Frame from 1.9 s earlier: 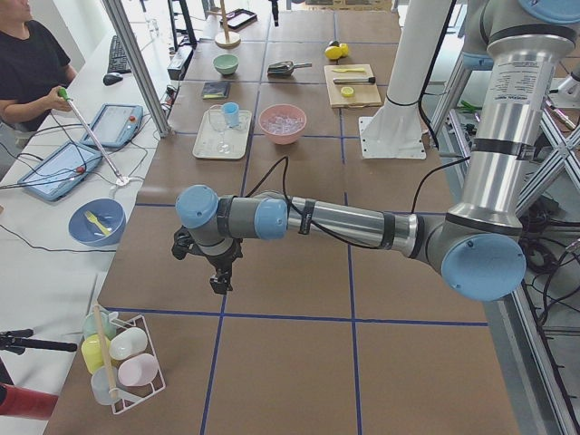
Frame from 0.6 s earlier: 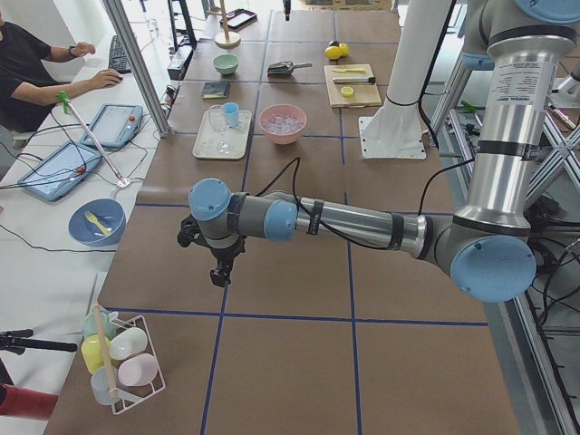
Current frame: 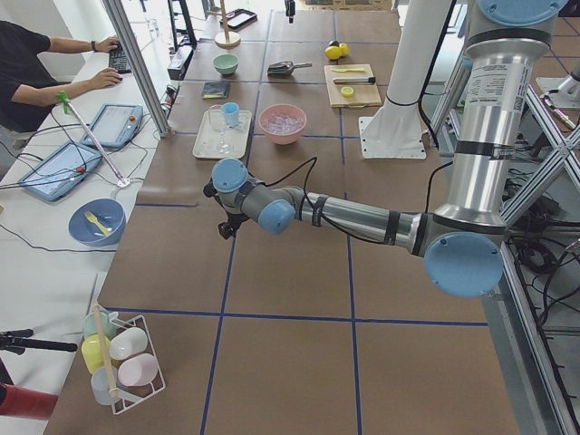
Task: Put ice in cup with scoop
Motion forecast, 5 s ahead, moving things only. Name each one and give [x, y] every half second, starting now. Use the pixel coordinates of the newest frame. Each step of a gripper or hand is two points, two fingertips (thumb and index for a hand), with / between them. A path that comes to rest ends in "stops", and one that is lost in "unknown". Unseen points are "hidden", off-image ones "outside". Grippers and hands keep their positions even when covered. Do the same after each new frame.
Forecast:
hand on the right: [114, 49]/[120, 43] [114, 49]/[120, 43] [114, 49]/[120, 43] [114, 50]/[120, 43] [114, 50]/[120, 43] [114, 50]/[120, 43] [114, 50]/[120, 43] [113, 54]/[120, 48] [111, 58]/[120, 53] [110, 63]/[121, 57] [109, 63]/[121, 57]
robot's left gripper: [233, 237]/[254, 218] [259, 191]/[283, 185] [277, 158]/[299, 158] [281, 152]/[302, 153] stops
robot's right gripper: [295, 26]/[292, 20] [296, 27]/[293, 22] [296, 28]/[293, 23] [296, 31]/[294, 26] [298, 41]/[297, 36] [302, 56]/[301, 49] [306, 64]/[305, 56] [308, 67]/[307, 58] [310, 71]/[308, 62] [310, 74]/[308, 64] [309, 76]/[308, 67]

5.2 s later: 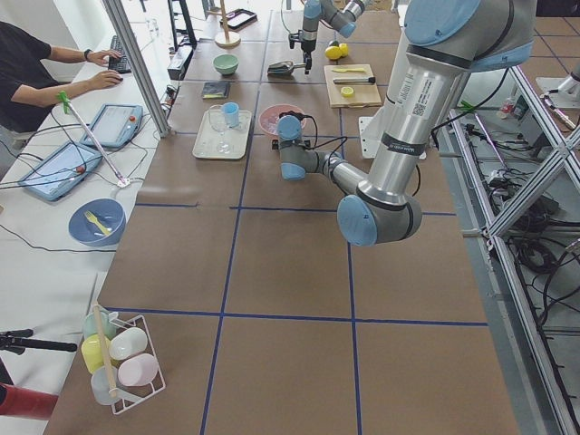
metal scoop: [285, 68] [287, 67] [288, 66] [289, 66] [290, 76] [291, 84] [293, 88] [294, 87] [293, 88] [292, 89] [290, 92]
hand on the left: [115, 73]/[122, 78] [115, 73]/[122, 78] [115, 73]/[122, 78] [115, 73]/[122, 78] [115, 73]/[122, 78] [115, 73]/[122, 78] [115, 73]/[122, 78] [115, 73]/[122, 78] [113, 73]/[120, 76] [109, 73]/[117, 73] [76, 87]/[82, 90]

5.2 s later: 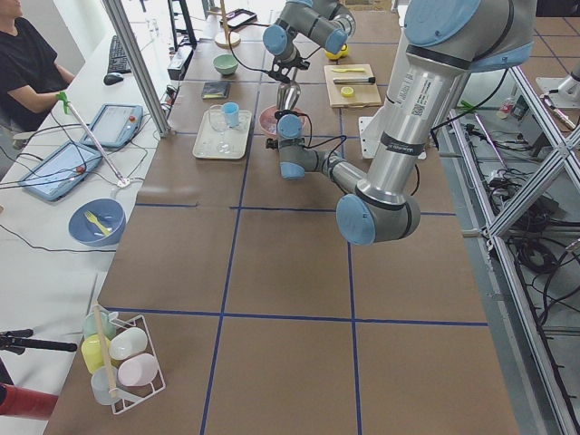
metal scoop: [289, 93] [290, 96] [292, 99] [291, 101] [291, 104] [290, 106] [291, 107] [291, 106] [289, 104] stops
robot's right gripper: [305, 70]/[300, 68] [304, 71]/[299, 69] [307, 74]/[303, 73] [308, 80]/[303, 79] [305, 87]/[301, 85] [305, 90]/[301, 89] [307, 92]/[303, 91] stops

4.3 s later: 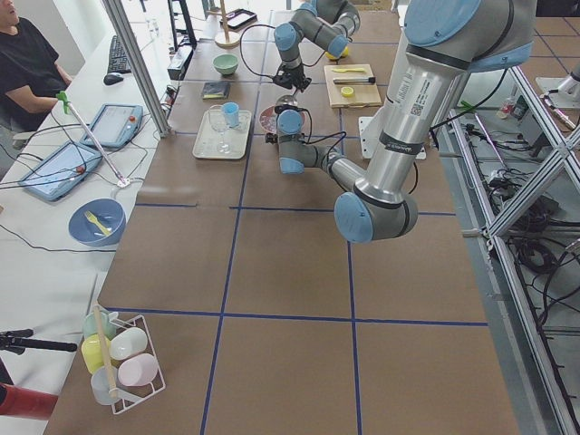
metal scoop: [288, 102] [289, 102] [289, 101] [290, 100] [291, 98] [281, 89] [257, 79] [250, 83] [245, 86] [246, 84] [247, 81]
robot's right gripper: [305, 93]/[301, 91] [306, 95]/[303, 93] [307, 98]/[303, 96] [309, 97]/[305, 96] [311, 95]/[307, 94] [304, 84]/[300, 83] [286, 76]/[284, 74] [273, 81]/[270, 79] [273, 78]/[271, 76] [273, 74]/[270, 72] [273, 69]/[270, 67]

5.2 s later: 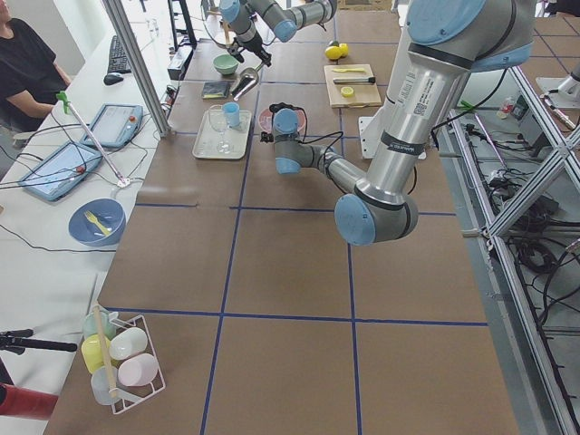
metal scoop: [247, 81] [248, 78] [248, 74] [262, 72] [276, 70] [288, 70] [293, 70] stops
robot's left gripper: [268, 141]/[289, 141] [268, 140]/[289, 141] [267, 141]/[288, 141] [265, 144]/[286, 144] [263, 144]/[284, 145] [262, 147]/[284, 147] [264, 149]/[286, 149] [265, 152]/[287, 151] [265, 152]/[287, 151] [264, 152]/[286, 152] [259, 164]/[282, 162]
robot's right gripper: [273, 67]/[270, 65] [273, 65]/[270, 63] [278, 65]/[276, 63] [293, 75]/[293, 72] [301, 82]/[302, 80] [314, 78]/[315, 76] [319, 77]/[319, 74] [320, 78]/[320, 75] [320, 79]/[320, 76] [319, 80]/[319, 71] [309, 66]/[312, 57]

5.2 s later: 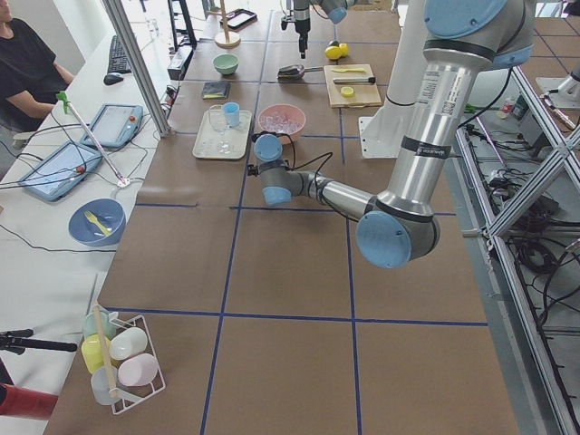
robot's left gripper: [256, 179]/[279, 176] [245, 228]/[269, 220] [233, 285]/[253, 265] [236, 300]/[250, 273] [248, 297]/[257, 268] [242, 302]/[250, 270] [239, 303]/[247, 272] [238, 301]/[246, 270] [240, 298]/[248, 266] [242, 299]/[249, 267] [242, 312]/[248, 280]
robot's right gripper: [305, 59]/[307, 50] [295, 43]/[296, 34] [293, 40]/[293, 31] [291, 31]/[291, 23] [290, 27]/[290, 20] [286, 28]/[286, 21] [284, 25]/[284, 18] stops

